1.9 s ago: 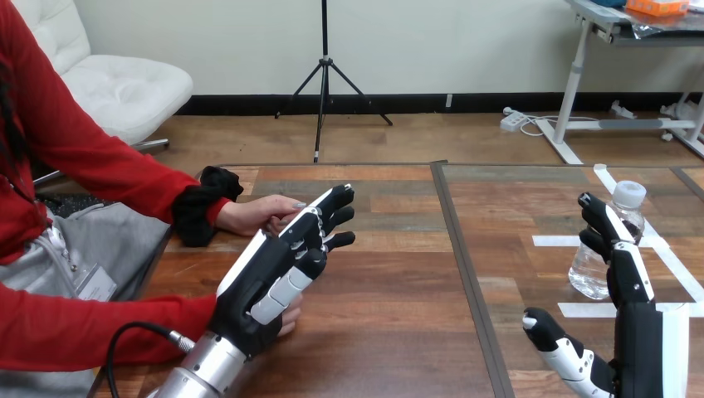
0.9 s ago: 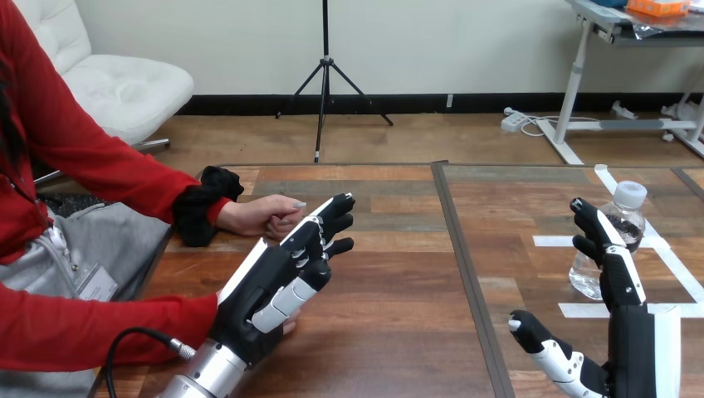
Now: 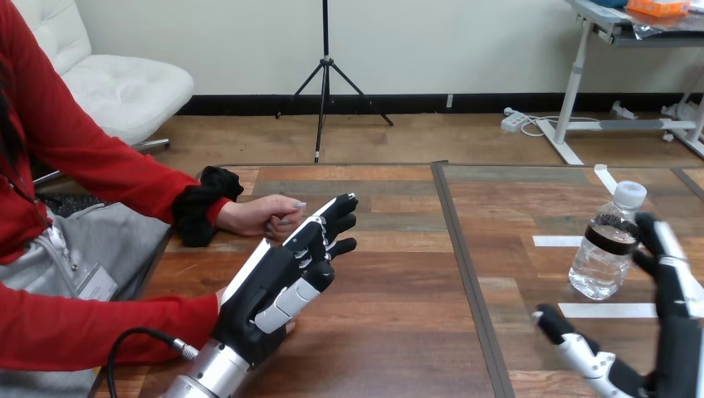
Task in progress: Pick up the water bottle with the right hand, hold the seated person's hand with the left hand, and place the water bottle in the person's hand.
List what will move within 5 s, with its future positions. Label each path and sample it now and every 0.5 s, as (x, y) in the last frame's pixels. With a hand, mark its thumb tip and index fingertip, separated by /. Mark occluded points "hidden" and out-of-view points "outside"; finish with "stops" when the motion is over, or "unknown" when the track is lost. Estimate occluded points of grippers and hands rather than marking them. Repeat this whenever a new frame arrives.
left robot hand: (327, 267)/(354, 197) (330, 268)/(356, 198) (333, 269)/(361, 199) (333, 269)/(361, 198) (333, 269)/(362, 197) (332, 268)/(362, 196) (332, 268)/(361, 194) (329, 268)/(359, 192) (323, 267)/(354, 188) (317, 267)/(349, 185) (311, 270)/(343, 184)
right robot hand: (539, 313)/(641, 218) (579, 303)/(699, 219) (618, 301)/(702, 222) (630, 284)/(702, 219) (643, 266)/(702, 217) (649, 250)/(702, 215) (629, 242)/(701, 218) (603, 249)/(683, 229) (584, 252)/(669, 235) (583, 248)/(665, 232) (579, 244)/(658, 228)

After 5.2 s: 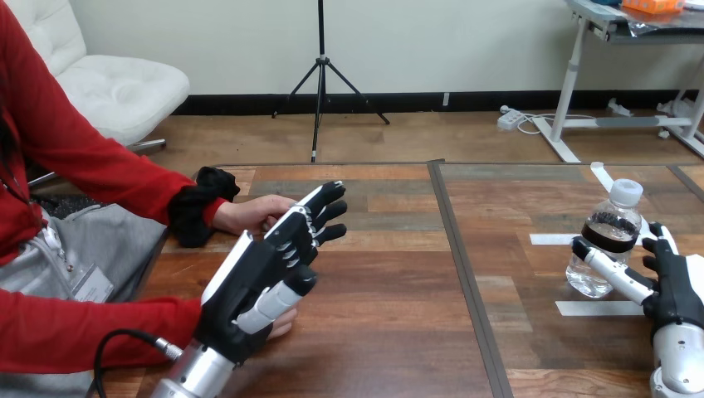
clear water bottle with white cap: (606, 242) (606, 242) (605, 241) (596, 238) (582, 236) (560, 238) (553, 239) (551, 235) (542, 224) (521, 213) (499, 202)
left robot hand: (309, 273)/(341, 184) (298, 276)/(329, 184) (286, 279)/(318, 184) (276, 279)/(308, 183) (278, 280)/(310, 183) (287, 283)/(320, 183) (285, 283)/(320, 179) (282, 283)/(319, 179) (280, 283)/(319, 179) (282, 288)/(301, 169) (283, 294)/(283, 159)
right robot hand: (576, 243)/(653, 227) (570, 242)/(647, 224) (563, 239)/(640, 220) (554, 228)/(621, 210) (543, 223)/(579, 211) (531, 233)/(568, 214) (530, 233)/(565, 218) (532, 225)/(563, 218) (526, 214)/(557, 206) (503, 207)/(535, 194) (480, 200)/(513, 181)

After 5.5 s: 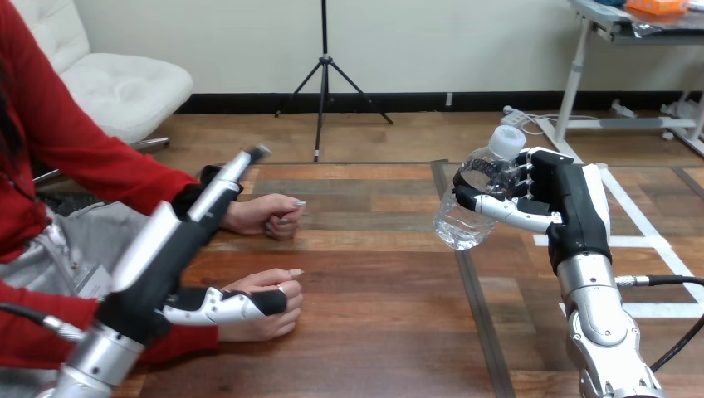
clear water bottle with white cap: (477, 191) (478, 207) (479, 220) (483, 203) (487, 187) (492, 174) (496, 168) (502, 163) (508, 159) (513, 156) (518, 157)
left robot hand: (285, 299)/(265, 150) (250, 318)/(240, 185) (216, 335)/(215, 217) (202, 325)/(207, 208) (189, 315)/(200, 199) (184, 315)/(200, 204) (179, 317)/(197, 214) (172, 331)/(196, 231) (165, 348)/(194, 250) (162, 359)/(195, 262) (166, 362)/(199, 262)
right robot hand: (458, 192)/(492, 169) (458, 208)/(492, 185) (459, 221)/(492, 199) (463, 205)/(498, 183) (467, 189)/(504, 167) (470, 178)/(509, 153) (473, 173)/(514, 146) (478, 168)/(519, 141) (483, 163)/(524, 136) (488, 161)/(529, 134) (492, 162)/(533, 135)
human hand (silver ring) on the right: (301, 272)/(295, 286) (302, 272)/(295, 286) (302, 272)/(295, 286) (300, 272)/(293, 286) (298, 273)/(291, 286) (295, 274)/(288, 287) (295, 277)/(286, 290) (298, 280)/(288, 292) (302, 283)/(291, 294) (305, 287)/(293, 298) (307, 294)/(295, 305)

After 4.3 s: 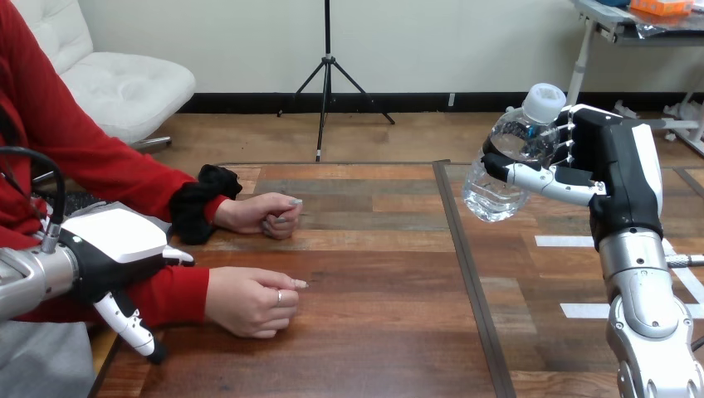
clear water bottle with white cap: (512, 156) (516, 157) (519, 156) (520, 155) (521, 153) (522, 148) (520, 145) (516, 145) (505, 148) (487, 157) (470, 167)
left robot hand: (161, 358)/(194, 262) (165, 361)/(198, 262) (169, 359)/(199, 262) (171, 354)/(198, 262) (174, 350)/(198, 262) (175, 349)/(198, 261) (174, 346)/(200, 260) (176, 338)/(201, 260) (189, 329)/(207, 261) (214, 328)/(226, 259) (236, 331)/(243, 259)
right robot hand: (486, 161)/(527, 133) (490, 161)/(532, 135) (492, 161)/(534, 135) (494, 159)/(537, 133) (496, 157)/(539, 132) (497, 153)/(540, 128) (494, 151)/(537, 126) (489, 151)/(532, 125) (480, 153)/(523, 128) (463, 162)/(504, 137) (447, 172)/(487, 148)
human hand (silver ring) on the right: (305, 285)/(293, 296) (306, 291)/(294, 302) (307, 293)/(296, 304) (309, 291)/(297, 303) (310, 288)/(299, 301) (312, 289)/(301, 302) (312, 289)/(301, 302) (313, 290)/(301, 302) (314, 290)/(302, 302) (317, 283)/(305, 295) (320, 272)/(310, 285)

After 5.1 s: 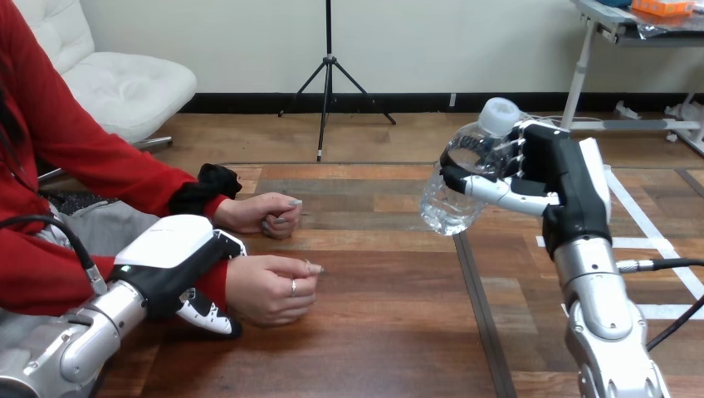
clear water bottle with white cap: (468, 169) (450, 175) (441, 167) (438, 163) (438, 162) (438, 162) (439, 166) (440, 169) (442, 169) (442, 173) (442, 176)
left robot hand: (239, 332)/(245, 259) (243, 333)/(252, 269) (249, 337)/(256, 272) (252, 343)/(258, 275) (253, 344)/(258, 276) (258, 347)/(262, 278) (266, 344)/(268, 274) (277, 336)/(277, 265) (285, 331)/(285, 258) (292, 329)/(292, 254) (299, 327)/(300, 250)
right robot hand: (444, 174)/(484, 151) (429, 181)/(468, 157) (419, 173)/(458, 149) (415, 168)/(454, 143) (415, 167)/(454, 142) (415, 168)/(454, 143) (415, 171)/(455, 146) (416, 175)/(457, 151) (419, 175)/(459, 151) (419, 178)/(458, 154) (418, 181)/(457, 158)
human hand (silver ring) on the right: (321, 269)/(311, 283) (323, 284)/(313, 296) (326, 284)/(316, 297) (326, 286)/(317, 299) (326, 287)/(317, 300) (329, 289)/(324, 301) (334, 279)/(343, 295) (341, 261)/(367, 286) (349, 248)/(380, 281) (355, 242)/(388, 280) (362, 236)/(396, 278)

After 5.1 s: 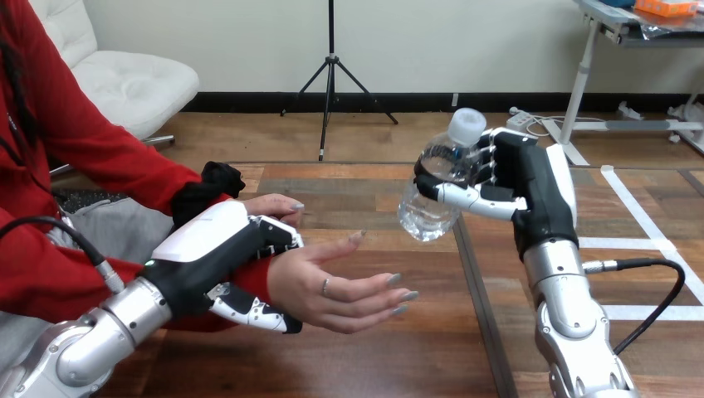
clear water bottle with white cap: (442, 177) (428, 192) (408, 210) (388, 217) (362, 218) (353, 224) (357, 235) (366, 251) (374, 266) (382, 289) (389, 317)
left robot hand: (300, 327)/(301, 250) (312, 322)/(313, 243) (323, 316)/(322, 235) (334, 313)/(332, 233) (340, 311)/(337, 233) (341, 313)/(339, 235) (344, 318)/(342, 239) (344, 320)/(343, 240) (344, 322)/(343, 242) (340, 329)/(340, 248) (334, 338)/(334, 256)
right robot hand: (418, 181)/(456, 158) (406, 197)/(442, 173) (388, 217)/(421, 191) (368, 226)/(400, 199) (343, 229)/(374, 199) (333, 236)/(364, 206) (337, 246)/(368, 217) (344, 263)/(375, 231) (351, 280)/(381, 246) (358, 303)/(388, 266) (365, 331)/(394, 290)
human hand (silver ring) on the right: (363, 235)/(398, 278) (372, 225)/(413, 272) (382, 215)/(422, 261) (392, 213)/(430, 255) (396, 212)/(433, 252) (398, 217)/(435, 254) (401, 221)/(436, 256) (401, 225)/(435, 258) (401, 228)/(435, 261) (393, 232)/(430, 266) (378, 237)/(421, 272)

